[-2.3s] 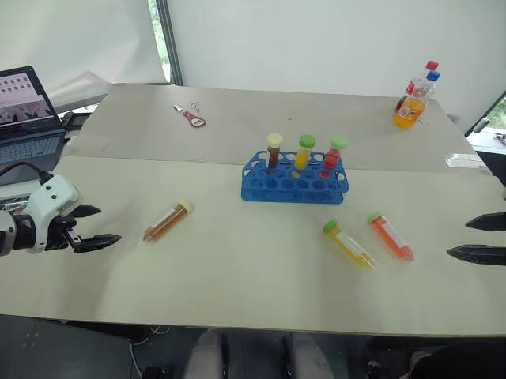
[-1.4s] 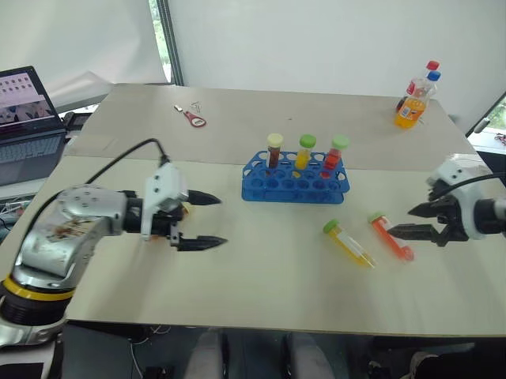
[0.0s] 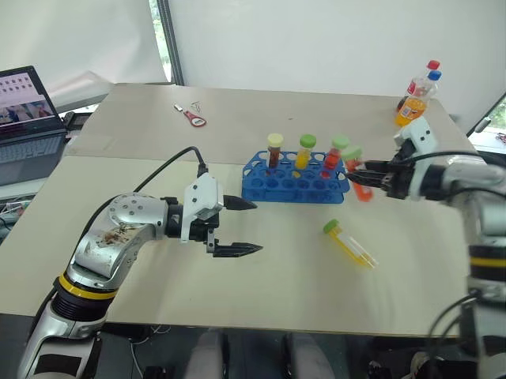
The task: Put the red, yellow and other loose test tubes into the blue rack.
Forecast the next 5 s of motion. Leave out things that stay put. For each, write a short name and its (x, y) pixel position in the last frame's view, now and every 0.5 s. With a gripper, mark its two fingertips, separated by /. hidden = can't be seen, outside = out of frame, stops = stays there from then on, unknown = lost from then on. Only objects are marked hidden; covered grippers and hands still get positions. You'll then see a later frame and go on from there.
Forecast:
red test tube with green cap: (357, 174) (343, 166) (339, 162) (338, 167) (341, 175) (342, 175) (342, 175) (342, 175) hidden hidden hidden
yellow test tube with green cap: (349, 244) (349, 244) (349, 244) (349, 244) (349, 244) (349, 244) (350, 244) (324, 212) (306, 173) (308, 160) (307, 160)
left gripper: (258, 207)/(263, 247) (261, 201)/(270, 239) (264, 195)/(276, 231) (268, 189)/(282, 224) (274, 182)/(289, 216) (263, 208)/(269, 249) (266, 221)/(269, 262) (257, 208)/(265, 246) (254, 188)/(267, 223) (258, 184)/(271, 220) (257, 181)/(273, 216)
right gripper: (355, 166)/(344, 174) (348, 157)/(332, 163) (348, 152)/(329, 156) (355, 157)/(332, 162) (369, 164)/(342, 173) (360, 219)/(338, 237) (353, 230)/(339, 245) (326, 205)/(314, 216) (313, 167)/(297, 173) (318, 154)/(299, 156) (316, 154)/(298, 156)

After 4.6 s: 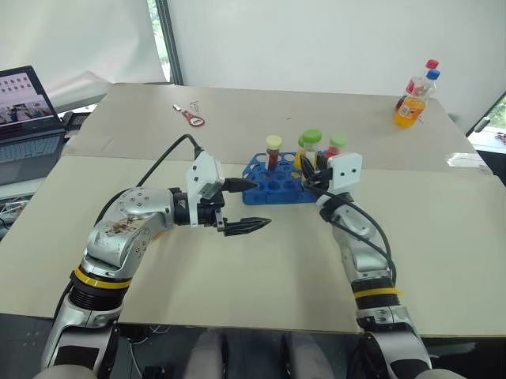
red test tube with green cap: hidden hidden (336, 174) (336, 174) (339, 174) (343, 174) (347, 176) stops
yellow test tube with green cap: (309, 159) (306, 160) (303, 162) (304, 172) (307, 174) (310, 174) (315, 175) stops
brown test tube with cream cap: (168, 221) (168, 221) (163, 220) (162, 220) (164, 219) (165, 218) (182, 210) (246, 170) (293, 151) (292, 159) (292, 162)
left gripper: (259, 185)/(272, 220) (257, 179)/(273, 214) (256, 177)/(272, 211) (234, 173)/(250, 205) (186, 193)/(202, 218) (170, 204)/(184, 222) (191, 199)/(201, 212) (251, 156)/(259, 171) (298, 135)/(309, 144) (294, 143)/(308, 153) (293, 146)/(308, 156)
right gripper: (319, 153)/(300, 155) (315, 154)/(298, 157) (312, 158)/(294, 160) (325, 171)/(297, 177) (300, 193)/(282, 218) (288, 207)/(276, 241) (301, 211)/(289, 244) (327, 218)/(311, 249) (338, 203)/(313, 230) (346, 204)/(319, 228) (349, 204)/(320, 226)

